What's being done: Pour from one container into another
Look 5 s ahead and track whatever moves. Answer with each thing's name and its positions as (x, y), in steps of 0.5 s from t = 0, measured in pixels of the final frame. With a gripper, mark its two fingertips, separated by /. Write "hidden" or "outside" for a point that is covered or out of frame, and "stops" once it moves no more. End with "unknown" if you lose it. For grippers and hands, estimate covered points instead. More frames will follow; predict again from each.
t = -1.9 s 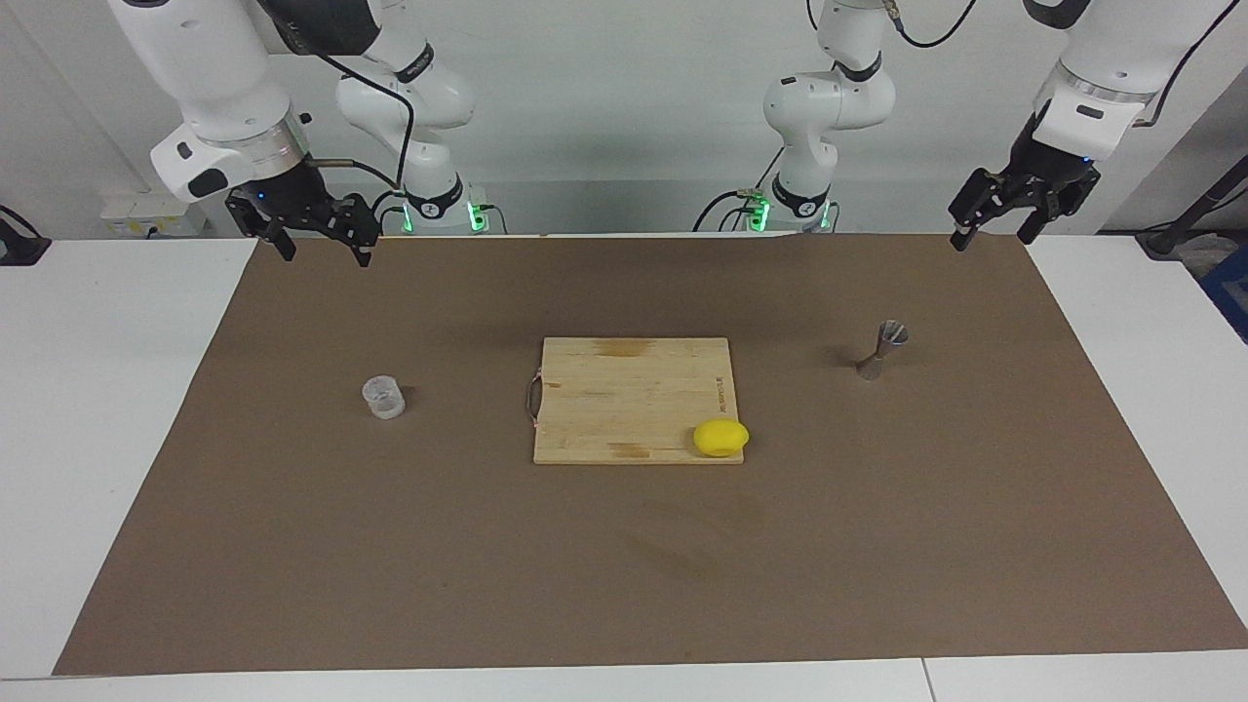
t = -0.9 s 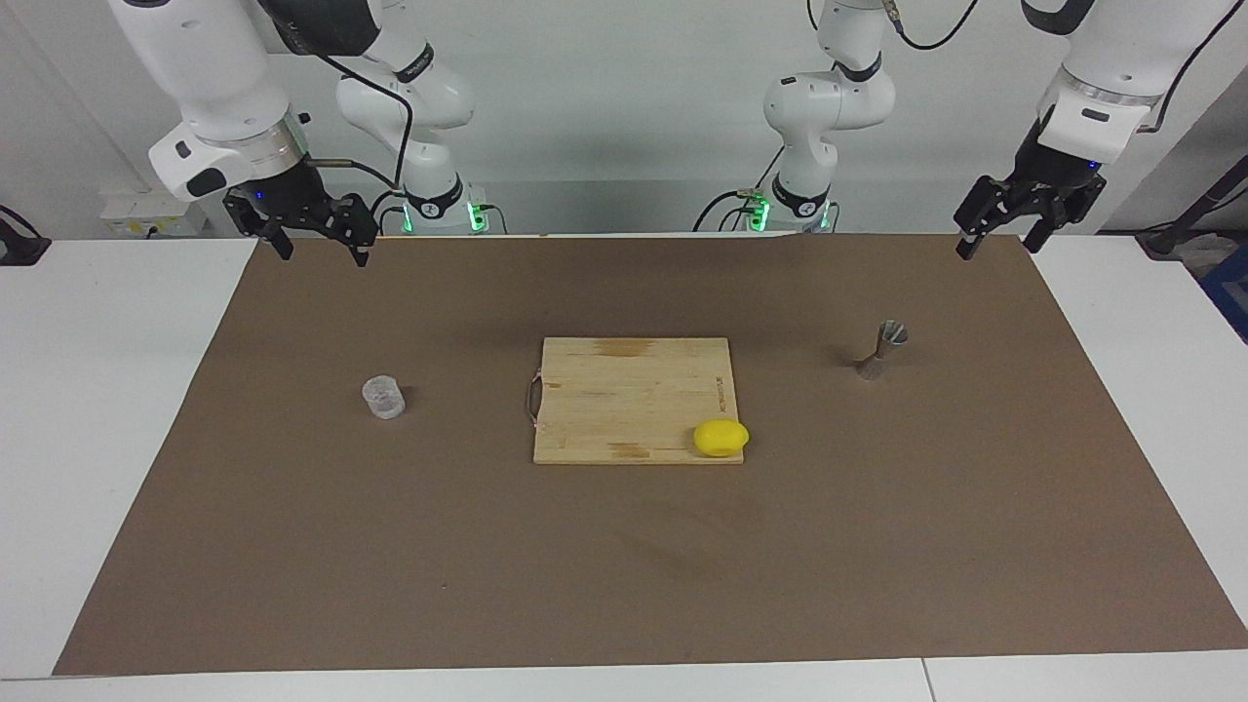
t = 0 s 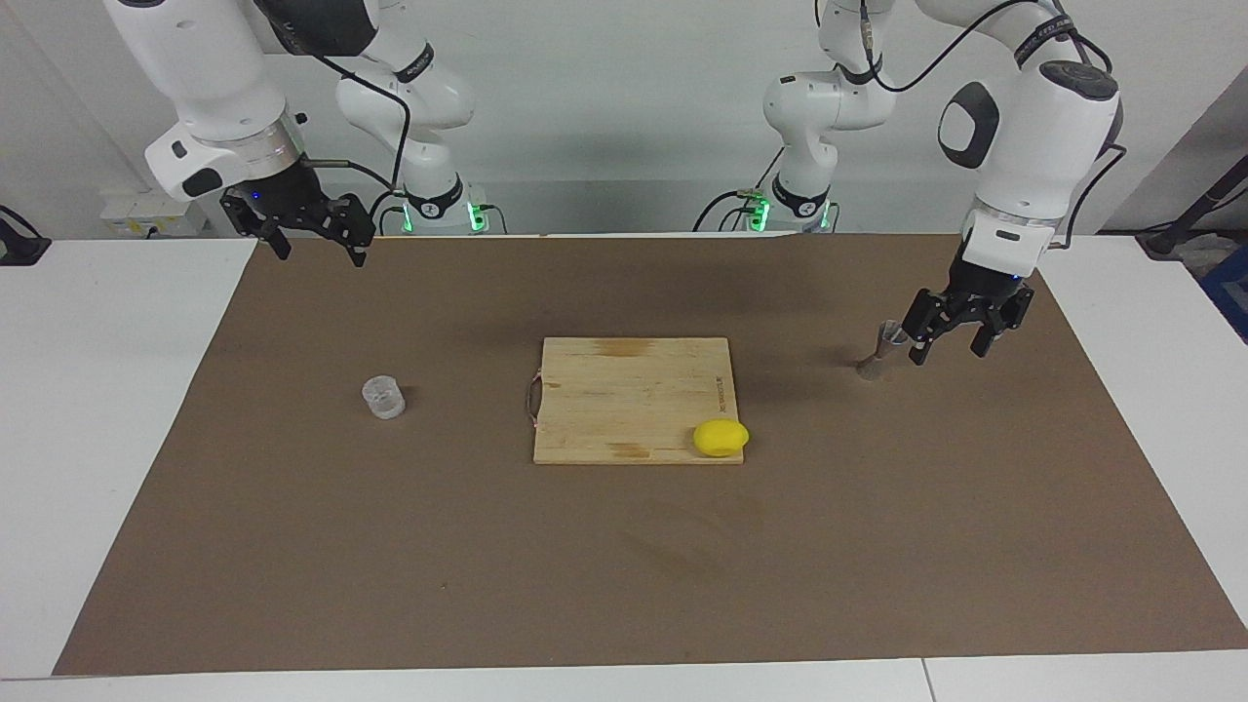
robot's left gripper: (921, 359)/(978, 351) (878, 340)/(936, 336) (802, 312)/(863, 315) (846, 299)/(900, 322) (922, 274)/(961, 317) (971, 278)/(998, 331) (961, 301)/(980, 349) (927, 307)/(945, 351) (891, 307)/(909, 351) stops

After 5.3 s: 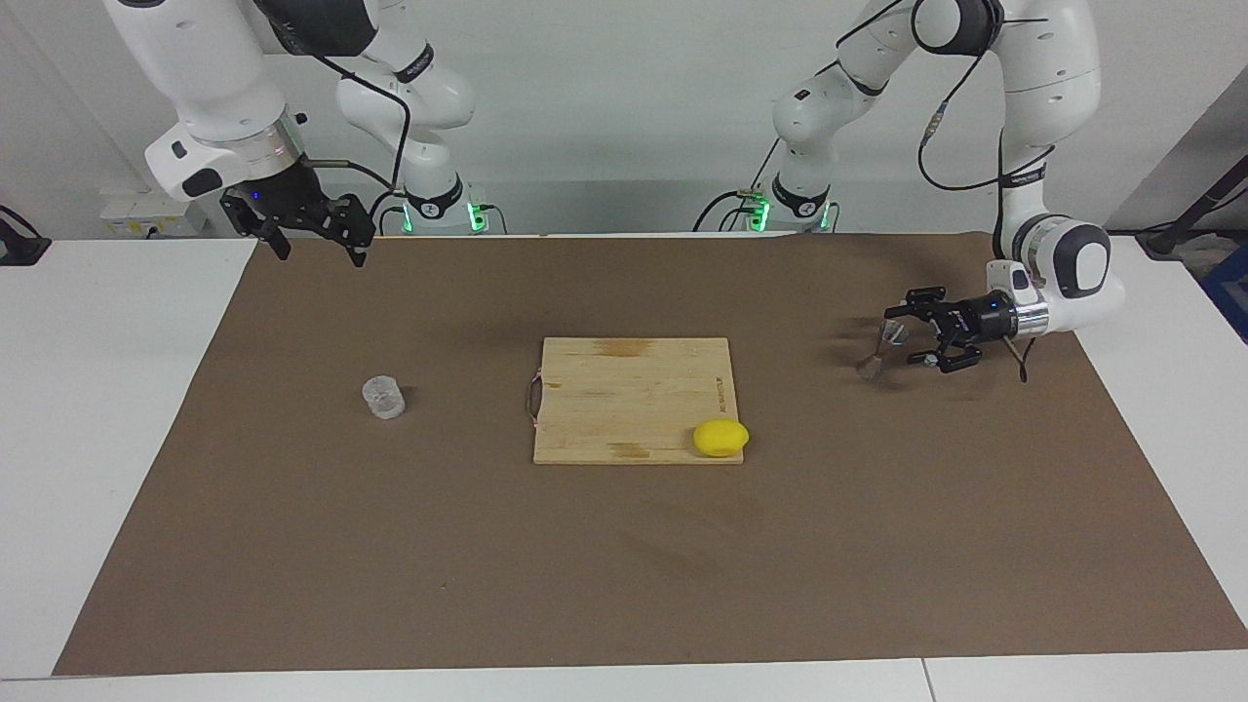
metal jigger: (881, 349) (881, 349) (881, 349) (881, 349) (881, 349) (881, 349) (881, 349) (876, 347) (866, 343) (829, 343) (779, 342)
robot's left gripper: (888, 317)/(909, 359) (887, 324)/(905, 358) (888, 328)/(902, 355) (888, 331)/(900, 354) (888, 331)/(900, 354) (888, 331)/(900, 354) (888, 331)/(899, 353) (887, 330)/(898, 352) (875, 318)/(885, 340) (839, 320)/(847, 342) (790, 317)/(796, 339)

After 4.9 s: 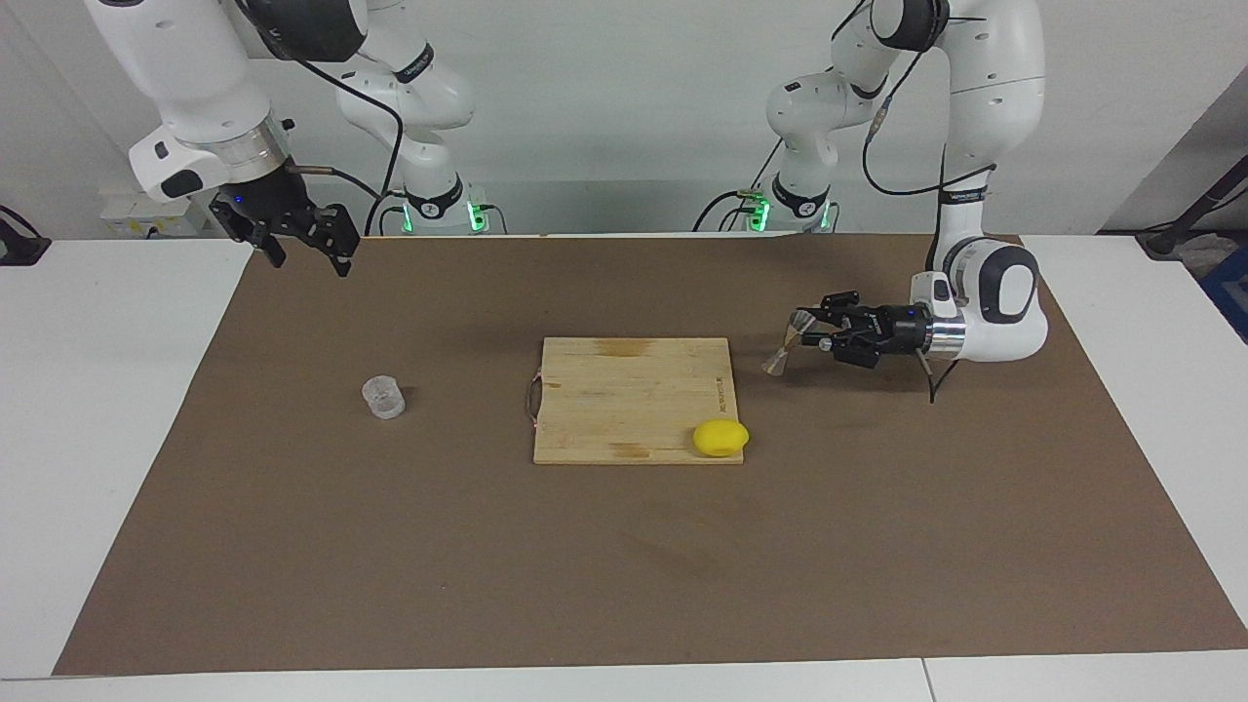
metal jigger: (788, 343) (722, 348) (656, 355) (602, 357) stops
small clear cup: (384, 398) (384, 398) (384, 398) (384, 398) (384, 398) (384, 398) (385, 397) (388, 394) (413, 383) (478, 369) (526, 357)
robot's left gripper: (798, 317)/(805, 339) (724, 312)/(729, 334) (654, 332)/(664, 354) (595, 331)/(607, 353) (596, 345)/(610, 367) (592, 344)/(605, 365) (591, 344)/(605, 365) (594, 336)/(618, 375) (614, 341)/(639, 380) (681, 352)/(706, 389) (765, 348)/(788, 383)
robot's right gripper: (282, 261)/(343, 270) (289, 272)/(331, 298) (322, 310)/(340, 351) (346, 358)/(346, 403) (353, 372)/(348, 417) (377, 380)/(372, 423) (388, 383)/(385, 419) (391, 391)/(388, 415) (421, 376)/(417, 402) (480, 365)/(477, 393) (526, 354)/(525, 381)

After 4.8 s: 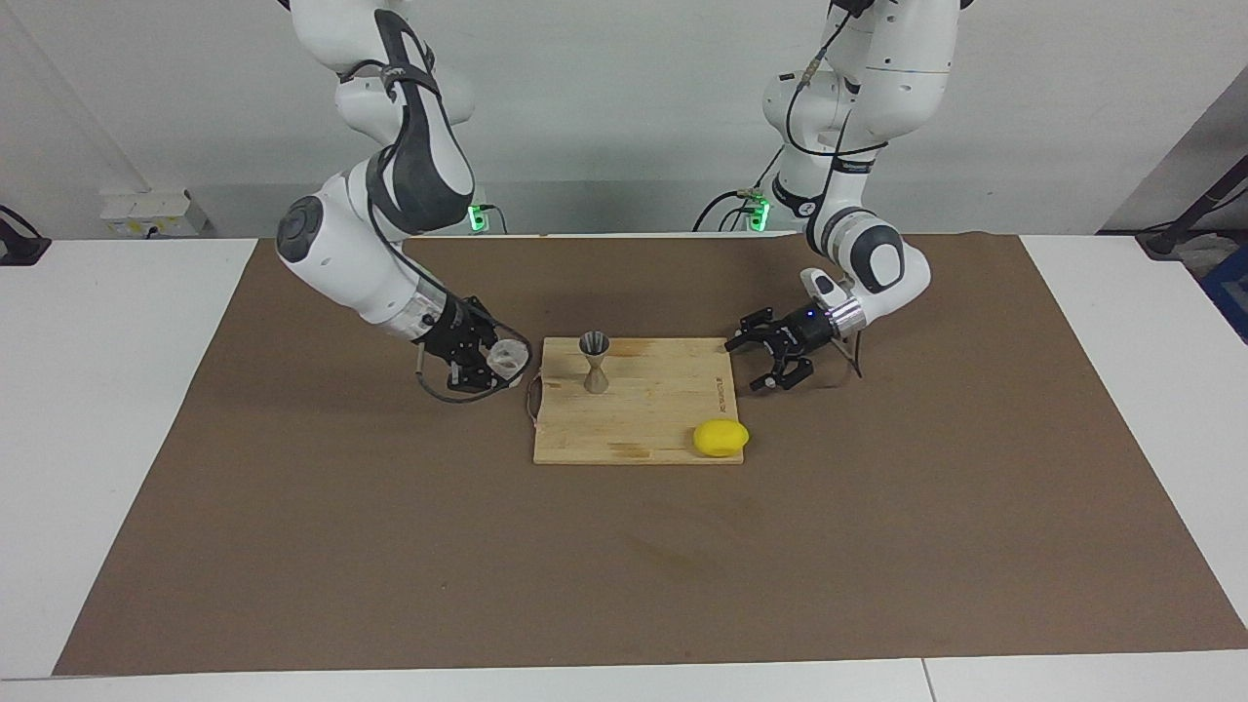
small clear cup: (507, 361) (552, 353) (560, 349) (561, 349) (562, 348) (562, 347) (564, 345) (566, 343) (563, 346) (555, 354) (521, 363)
robot's left gripper: (729, 352)/(753, 388) (813, 340)/(835, 374) (894, 331)/(911, 362) (948, 317)/(960, 346) (966, 303)/(990, 345) (932, 262)/(979, 302) (927, 265)/(985, 282) (969, 251)/(1028, 257) (944, 261)/(1004, 263) (972, 266)/(1035, 263) (981, 263)/(1047, 265)
robot's right gripper: (506, 358)/(504, 385) (539, 351)/(541, 376) (546, 348)/(552, 371) (551, 346)/(562, 368) (549, 347)/(563, 368) (553, 345)/(568, 365) (553, 344)/(571, 363) (555, 342)/(572, 361) (554, 342)/(568, 363) (555, 347)/(564, 369) (530, 357)/(538, 381)

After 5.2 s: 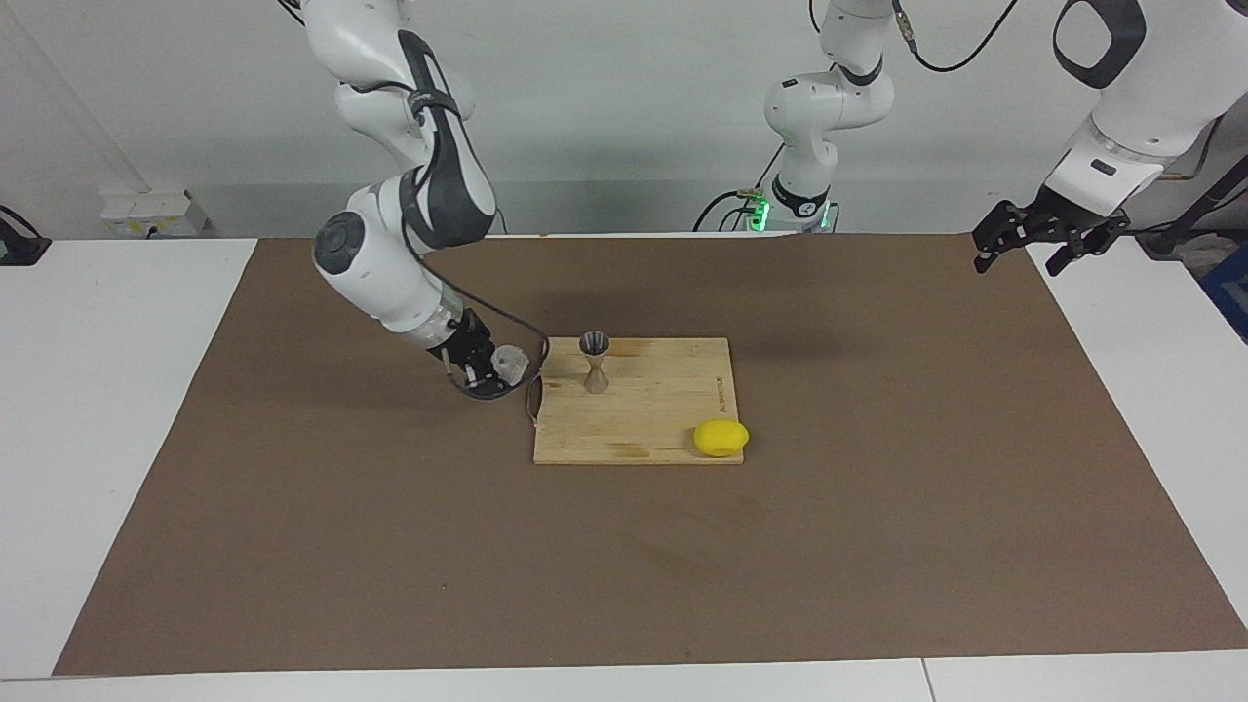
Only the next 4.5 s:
small clear cup: (507, 367) (419, 380) (388, 396) stops
robot's left gripper: (984, 267)/(1050, 269) (982, 270)/(1050, 273) (978, 275)/(1047, 277) (982, 275)/(1050, 276) (982, 275)/(1050, 277) (978, 276)/(1046, 278) (972, 279)/(1040, 281) (964, 277)/(1032, 280) (943, 276)/(1013, 281) (944, 275)/(1014, 280)
robot's right gripper: (502, 365)/(507, 389) (419, 378)/(420, 402) (391, 392)/(392, 416) (378, 385)/(377, 429) (365, 359)/(380, 397) (385, 349)/(431, 370) (345, 300)/(401, 317) (299, 279)/(360, 295) (294, 276)/(360, 285) (299, 276)/(365, 285)

